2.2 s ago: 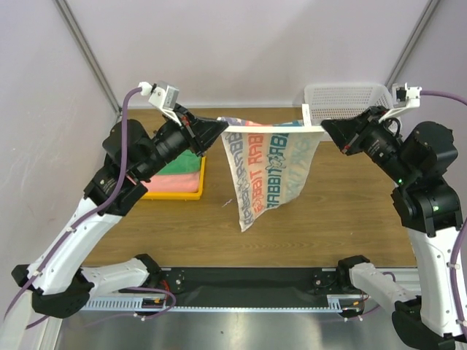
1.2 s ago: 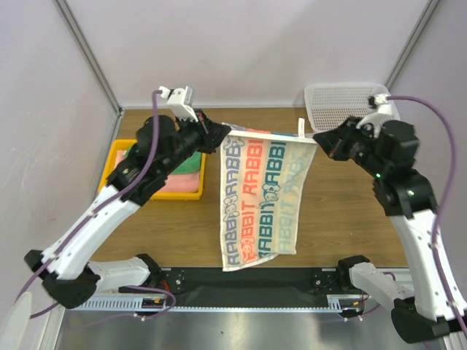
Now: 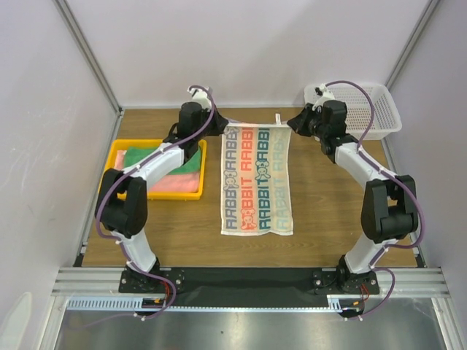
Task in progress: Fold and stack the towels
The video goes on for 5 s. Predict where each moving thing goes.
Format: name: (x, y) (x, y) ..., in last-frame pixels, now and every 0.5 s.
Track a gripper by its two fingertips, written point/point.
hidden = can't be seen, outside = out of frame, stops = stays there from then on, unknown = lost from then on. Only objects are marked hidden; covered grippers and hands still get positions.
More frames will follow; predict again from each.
striped rabbit-print towel: (256, 179) (256, 190) (257, 203) (257, 205) (257, 207) stops
robot's left gripper: (226, 121)/(226, 121) (227, 146)/(227, 146) (227, 185)/(227, 185) (227, 199)/(227, 199) (224, 213)/(224, 213) (221, 221)/(221, 221) (196, 229)/(209, 227) (210, 203)/(226, 202) (240, 184)/(243, 184) (239, 179)/(239, 179) (238, 172)/(238, 172)
robot's right gripper: (291, 122)/(291, 122) (296, 146)/(297, 146) (296, 189)/(296, 189) (295, 206)/(295, 206) (292, 222)/(293, 222) (289, 228)/(289, 228) (288, 240)/(302, 246) (286, 206)/(297, 210) (292, 189)/(295, 190) (288, 184)/(289, 184) (289, 175)/(289, 175)

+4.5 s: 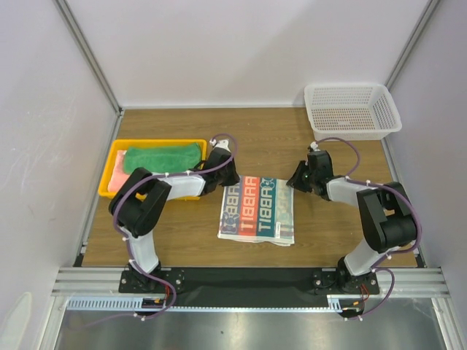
striped rabbit-print towel: (257, 209) (257, 209) (257, 209) (257, 209) (257, 209) (257, 208) (261, 200) (263, 197) stops
robot's left gripper: (239, 178)/(239, 178) (238, 172)/(238, 172) (226, 162)/(237, 162) (221, 172)/(231, 171) (222, 178)/(230, 177) (226, 178)/(228, 178) (230, 171)/(230, 171) (220, 171)/(233, 171) (222, 191)/(232, 190) (224, 193)/(232, 192) (228, 194)/(228, 194)
robot's right gripper: (288, 183)/(289, 183) (289, 174)/(289, 175) (289, 160)/(300, 164) (292, 175)/(299, 177) (292, 181)/(296, 182) (292, 182)/(293, 183) (292, 170)/(292, 170) (286, 166)/(297, 170) (289, 182)/(301, 186) (291, 187)/(301, 190) (291, 188)/(298, 191)

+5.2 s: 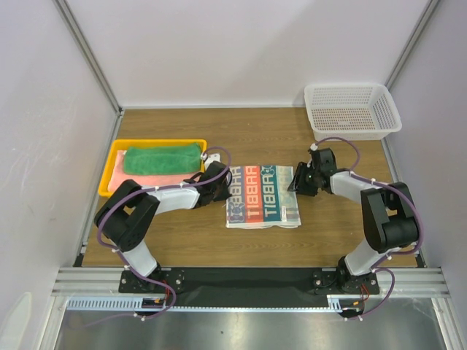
striped rabbit-print towel: (263, 197) (263, 196) (263, 196) (263, 195) (262, 185) (261, 171) (261, 171) (262, 188) (264, 206) stops
robot's left gripper: (228, 193)/(228, 193) (228, 193)/(228, 193) (227, 193)/(227, 193) (228, 191)/(228, 191) (226, 177)/(226, 177) (221, 155)/(221, 155) (225, 143)/(225, 143) (225, 186)/(225, 186) (221, 209)/(227, 210) (220, 195)/(237, 197) (233, 197)/(246, 197)
robot's right gripper: (289, 189)/(296, 192) (291, 192)/(291, 192) (295, 191)/(295, 191) (297, 192)/(297, 192) (299, 170)/(299, 170) (303, 160)/(303, 160) (296, 149)/(296, 149) (297, 185)/(297, 185) (300, 209)/(304, 210) (296, 189)/(311, 195) (289, 193)/(296, 196)

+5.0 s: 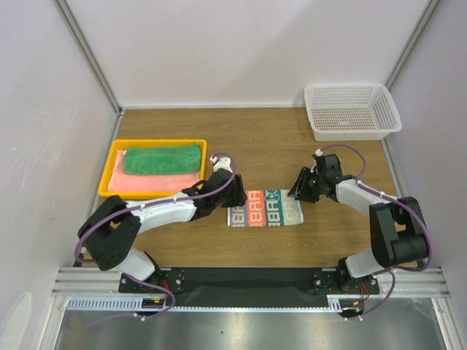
striped rabbit-print towel: (265, 208) (265, 208) (265, 208) (266, 207) (267, 207) (267, 206) (265, 206) (264, 205) (255, 190) (217, 156) (167, 145)
robot's left gripper: (233, 197)/(246, 197) (229, 199)/(244, 198) (221, 205)/(238, 203) (225, 209)/(241, 205) (233, 207)/(239, 205) (236, 205)/(236, 205) (235, 204)/(235, 204) (234, 204)/(234, 204) (229, 198)/(229, 198) (183, 147)/(183, 147) (124, 141)/(124, 141)
robot's right gripper: (289, 194)/(296, 197) (289, 190)/(300, 194) (293, 188)/(310, 194) (293, 198)/(308, 204) (289, 194)/(302, 199) (294, 203)/(311, 211) (293, 204)/(307, 212) (294, 204)/(300, 207) (291, 200)/(291, 200) (254, 148)/(254, 148) (196, 136)/(196, 136)

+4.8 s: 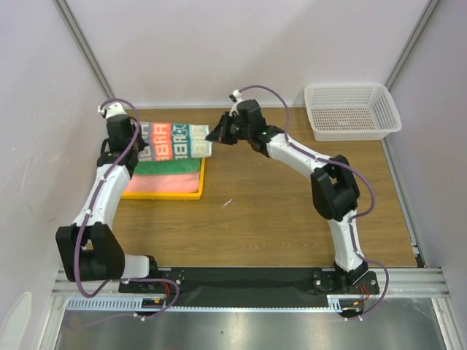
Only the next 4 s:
striped rabbit-print towel: (174, 141) (155, 151) (160, 157) (158, 160) stops
robot's left gripper: (136, 140)/(136, 140) (120, 151)/(120, 151) (129, 158)/(129, 158) (111, 161)/(123, 154) (137, 125)/(158, 118) (176, 153)/(192, 149) (174, 148)/(192, 145) (125, 138)/(154, 135) (136, 192)/(161, 187)
robot's right gripper: (209, 138)/(209, 138) (189, 146)/(189, 146) (194, 150)/(194, 150) (202, 141)/(209, 143) (206, 132)/(224, 133) (263, 135)/(282, 140) (277, 139)/(298, 144) (306, 130)/(331, 132) (311, 184)/(332, 189)

